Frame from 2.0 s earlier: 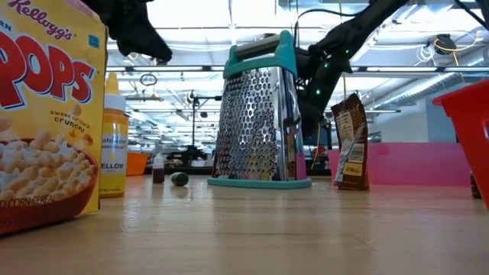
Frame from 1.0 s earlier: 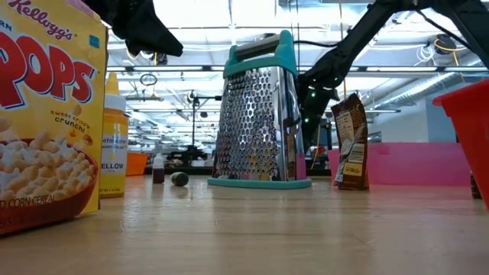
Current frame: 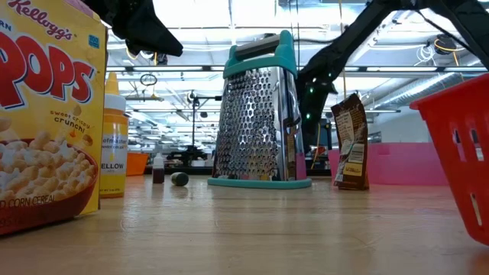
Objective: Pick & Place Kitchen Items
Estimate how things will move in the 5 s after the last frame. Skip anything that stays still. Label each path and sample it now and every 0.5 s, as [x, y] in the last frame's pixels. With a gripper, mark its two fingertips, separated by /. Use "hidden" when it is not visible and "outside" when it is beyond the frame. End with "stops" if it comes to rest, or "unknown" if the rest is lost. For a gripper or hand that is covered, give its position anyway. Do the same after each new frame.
spice jar with dark lid: hidden hidden [289, 46] [281, 32] [268, 8] [270, 2] [276, 1] [279, 2] [280, 3] hidden hidden
robot's left gripper: [184, 54]/[184, 50] [184, 53]/[185, 49] [196, 28]/[198, 22] [204, 0]/outside outside [227, 18]/outside [254, 14]/outside [270, 10]/outside outside outside outside
robot's right gripper: [292, 168]/[293, 167] [300, 122]/[301, 121] [316, 71]/[316, 68] [310, 25]/[309, 21] [293, 18]/[289, 11] [293, 5]/outside [292, 13]/[287, 5] [293, 15]/[288, 6] [295, 16]/[289, 8] [303, 15]/outside [335, 8]/[327, 7]

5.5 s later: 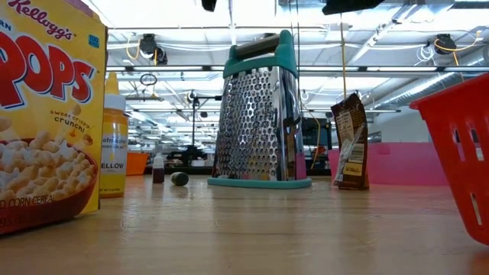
robot's left gripper: outside outside outside outside outside outside [299, 2]/outside outside [266, 8]/outside [265, 8]/outside [264, 0]/outside
robot's right gripper: [330, 6]/[326, 14] outside outside outside outside outside outside outside outside outside outside

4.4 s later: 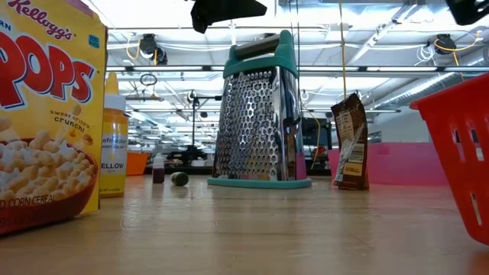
robot's right gripper: outside outside outside outside outside outside outside [439, 76]/[429, 83] [477, 125]/[463, 128] outside/[478, 135] outside/[487, 153]

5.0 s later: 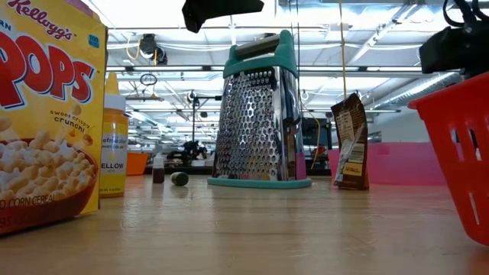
robot's right gripper: outside/[487, 153] outside/[483, 159] outside/[487, 158] [469, 104]/[465, 105] outside outside outside outside outside outside [473, 50]/[457, 55]

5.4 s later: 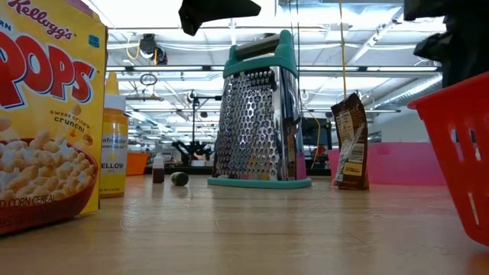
dark labeled bottle: hidden hidden hidden hidden hidden hidden [475, 73] [485, 47] hidden hidden hidden
robot's right gripper: [462, 108]/[453, 109] [472, 128]/[464, 131] [481, 126]/[463, 133] outside/[475, 157] outside/[482, 168] outside/[484, 144] [475, 63]/[466, 68] outside outside outside outside

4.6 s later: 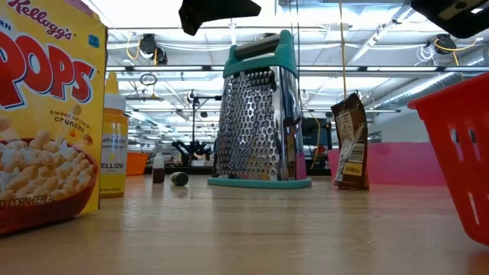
small red food coloring bottle: [158, 169] [158, 169] [158, 169] [158, 169] [158, 169] [158, 169] [158, 169] [158, 169] [158, 169] [159, 156] [160, 134]
small green food coloring bottle: [180, 179] [180, 179] [180, 179] [180, 179] [180, 179] [180, 179] [180, 179] [186, 178] [193, 178] stops
robot's left gripper: [260, 10]/outside [259, 14]/outside [259, 14]/outside [231, 60]/[248, 42] [189, 114]/[212, 109] [167, 139]/[191, 140] [158, 154]/[182, 158] [146, 169]/[170, 176] [157, 169]/[165, 171] [158, 169]/[162, 170] [163, 136]/[167, 136]
robot's right gripper: outside outside outside outside outside outside outside/[462, 32] outside/[462, 40] outside/[460, 28] stops

